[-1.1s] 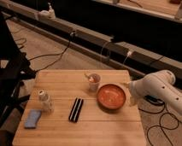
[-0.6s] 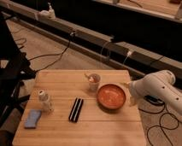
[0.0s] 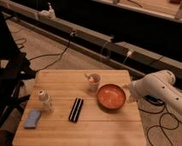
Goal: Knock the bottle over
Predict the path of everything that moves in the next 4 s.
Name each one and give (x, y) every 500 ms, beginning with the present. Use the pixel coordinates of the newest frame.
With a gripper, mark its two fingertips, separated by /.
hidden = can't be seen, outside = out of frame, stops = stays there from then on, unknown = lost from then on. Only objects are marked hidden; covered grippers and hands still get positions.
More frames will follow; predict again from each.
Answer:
clear plastic bottle with white cap: (46, 102) (46, 102) (46, 102) (46, 102) (46, 102) (46, 102) (46, 102) (39, 102) (34, 102)
robot's right gripper: (128, 102)/(123, 88) (126, 96)/(125, 93) (109, 94)/(108, 93) (87, 94)/(87, 93) (87, 95)/(86, 93) (71, 95)/(70, 94) (55, 98)/(54, 97) (44, 101)/(43, 100) (41, 91)/(40, 89)

